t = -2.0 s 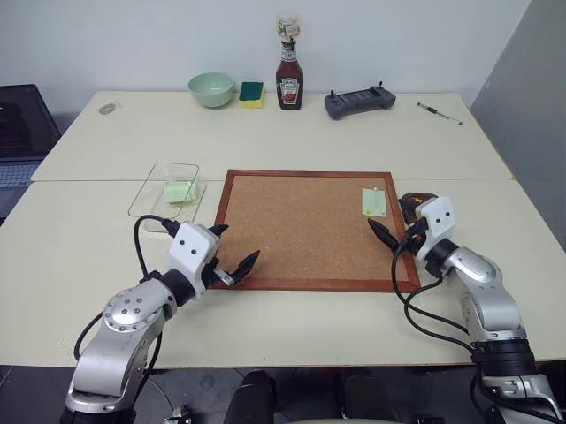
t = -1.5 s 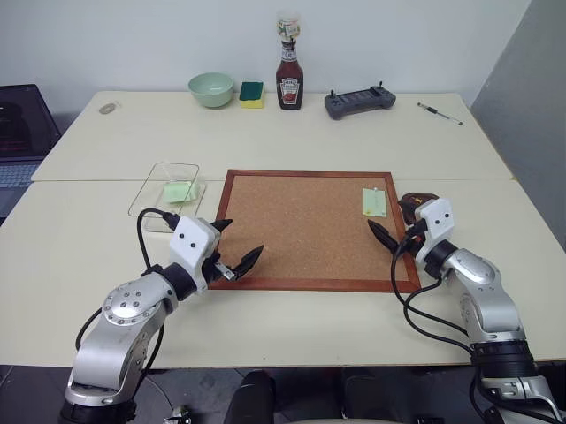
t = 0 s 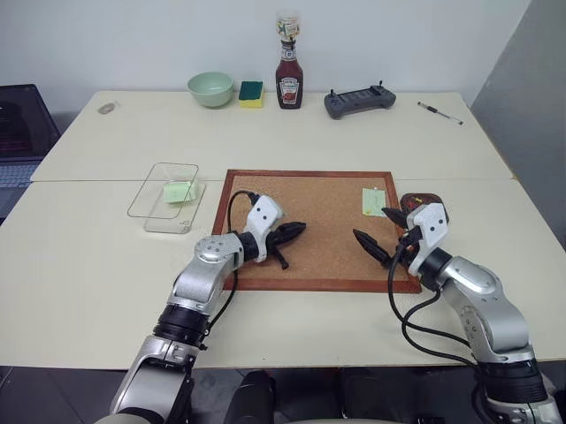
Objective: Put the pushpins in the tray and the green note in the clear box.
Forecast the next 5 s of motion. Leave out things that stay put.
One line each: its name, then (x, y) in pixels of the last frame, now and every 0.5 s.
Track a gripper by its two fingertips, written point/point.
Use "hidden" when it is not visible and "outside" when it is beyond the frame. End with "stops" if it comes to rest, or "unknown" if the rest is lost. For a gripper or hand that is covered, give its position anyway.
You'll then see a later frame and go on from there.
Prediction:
white pushpin: (375, 189) (376, 190) (378, 190) (376, 190) (376, 190) (377, 191) (381, 185) (389, 172) (424, 189) (428, 205) (429, 209)
left gripper: (306, 223)/(306, 226) (308, 229)/(308, 231) (310, 230)/(310, 232) (310, 231)/(310, 233) (311, 233)/(311, 236) (311, 235)/(311, 238) stops
right gripper: (352, 230)/(381, 208) (353, 205)/(381, 185) (365, 193)/(386, 183) (373, 192)/(378, 189) (374, 192)/(378, 189) (374, 192)/(378, 189) (378, 186)/(382, 183) (387, 172)/(390, 170) (422, 189)/(425, 185) (426, 207)/(430, 203) (419, 210)/(437, 200)

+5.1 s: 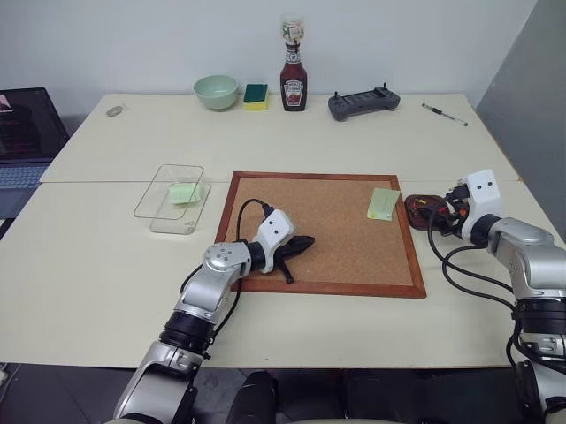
white pushpin: (387, 216) (387, 216) (387, 216) (386, 216) (386, 216) (400, 217) (416, 218) (427, 220) (427, 220) hidden hidden
right gripper: (417, 210)/(440, 198) (386, 226)/(416, 208) (372, 222)/(388, 209) (384, 217)/(386, 214) (384, 216)/(386, 213) (397, 217)/(402, 213) (414, 218)/(421, 212) (421, 212)/(439, 203) (409, 208)/(436, 197) (372, 227)/(390, 211) (365, 219)/(381, 204)

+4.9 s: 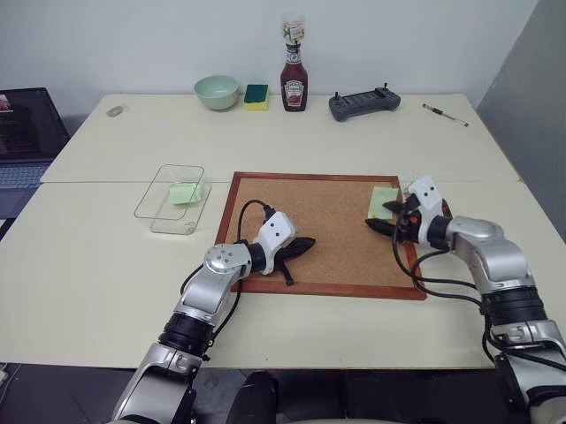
green paper note: (382, 203) (383, 200) (385, 197) (386, 193) (374, 204) (362, 214) (361, 217) (359, 217) (351, 219) (336, 198) (327, 194)
yellow pushpin: (373, 216) (373, 212) (372, 207) (371, 201) (359, 213) (347, 224) (342, 228) (341, 233) (341, 223) (372, 200) (418, 207)
left gripper: (316, 239)/(316, 242) (315, 239)/(315, 242) (315, 239)/(315, 242) (316, 239)/(316, 242) (324, 220)/(329, 235) (333, 200)/(342, 228) (343, 193)/(358, 216) (350, 210)/(359, 220) (339, 220)/(341, 225) (331, 196)/(332, 199) (324, 191)/(325, 194)
right gripper: (364, 220)/(382, 204) (366, 214)/(378, 202) (368, 208)/(374, 201) (369, 201)/(371, 198) (356, 213)/(358, 210) (344, 225)/(345, 221) (340, 230)/(341, 226) (338, 236)/(339, 232) (340, 226)/(341, 222) (368, 201)/(369, 198) (416, 208)/(417, 205)

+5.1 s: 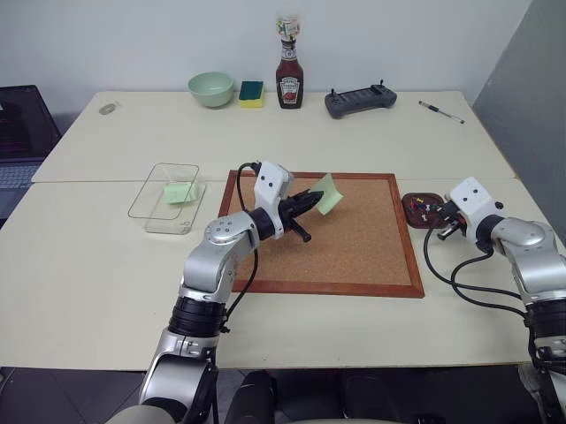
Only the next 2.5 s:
green paper note: (325, 193) (325, 193) (324, 192) (266, 186) (193, 182) (163, 181)
left gripper: (323, 191)/(324, 193) (322, 189)/(322, 192) (322, 188)/(322, 191) (264, 183)/(265, 186) (192, 178)/(193, 181) (152, 175)/(159, 179)
right gripper: (426, 211)/(428, 208) (421, 213)/(429, 206) (415, 215)/(431, 202) (372, 217)/(390, 196) (321, 224)/(334, 192) (296, 229)/(307, 192)

